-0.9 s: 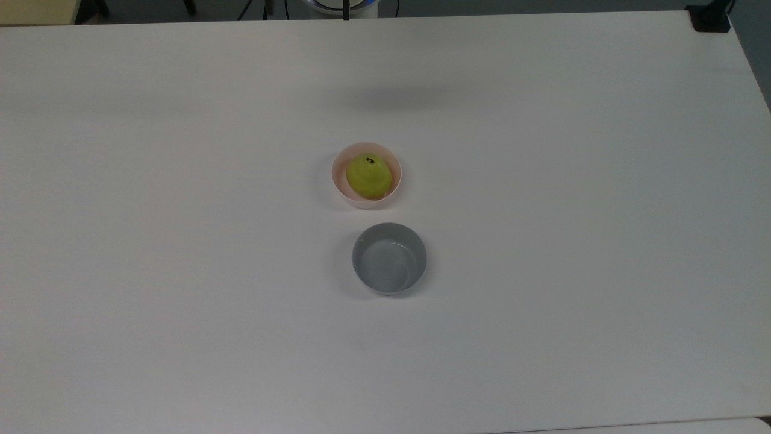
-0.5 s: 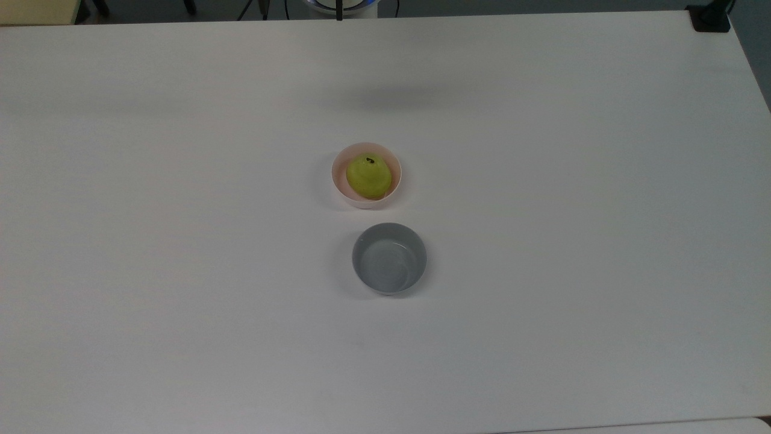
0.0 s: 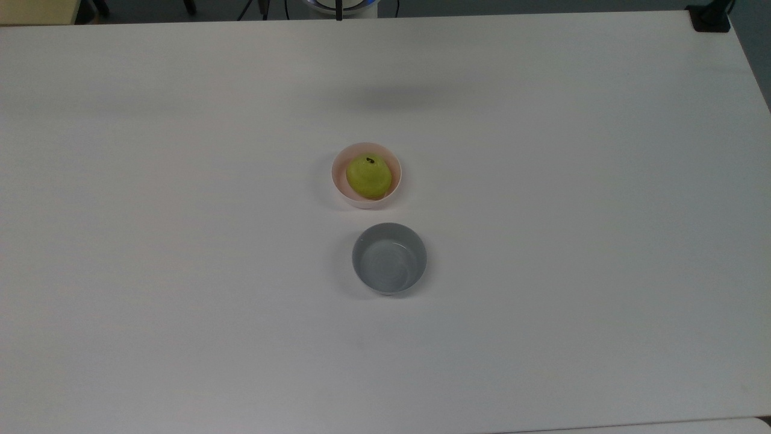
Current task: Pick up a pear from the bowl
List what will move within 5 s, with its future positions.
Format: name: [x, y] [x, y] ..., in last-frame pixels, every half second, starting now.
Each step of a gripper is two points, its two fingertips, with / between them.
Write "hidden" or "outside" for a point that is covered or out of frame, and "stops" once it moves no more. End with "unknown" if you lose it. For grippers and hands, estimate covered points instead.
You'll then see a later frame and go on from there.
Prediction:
green pear: [369, 176] [369, 176] [369, 176] [369, 176] [369, 176] [369, 176] [370, 177] [365, 168] [346, 132] [296, 112] [229, 135]
black two-finger gripper: outside outside [315, 90]/[383, 82] [341, 140]/[400, 129] [346, 164]/[397, 153] [348, 176]/[392, 166] [349, 180]/[391, 170] [344, 170]/[386, 162] [322, 134]/[369, 127] [269, 112]/[320, 107] [202, 133]/[252, 132]

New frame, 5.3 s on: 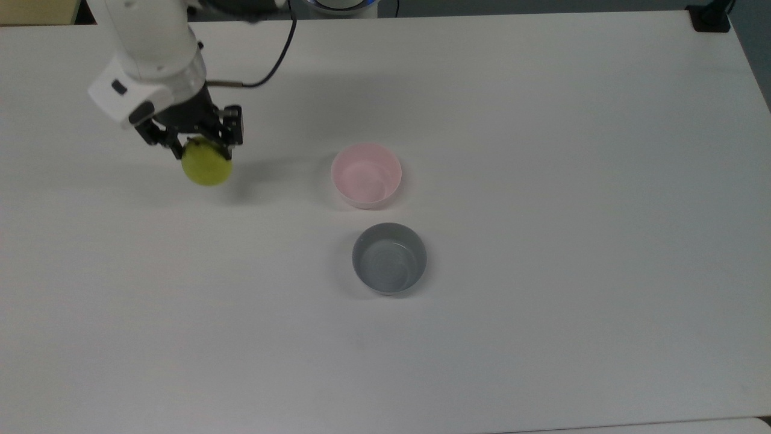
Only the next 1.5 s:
green pear: [207, 162] [215, 197] stops
black two-finger gripper: [179, 158]/[229, 159] [187, 193]/[234, 194] [182, 192]/[236, 192] [170, 181]/[234, 181]

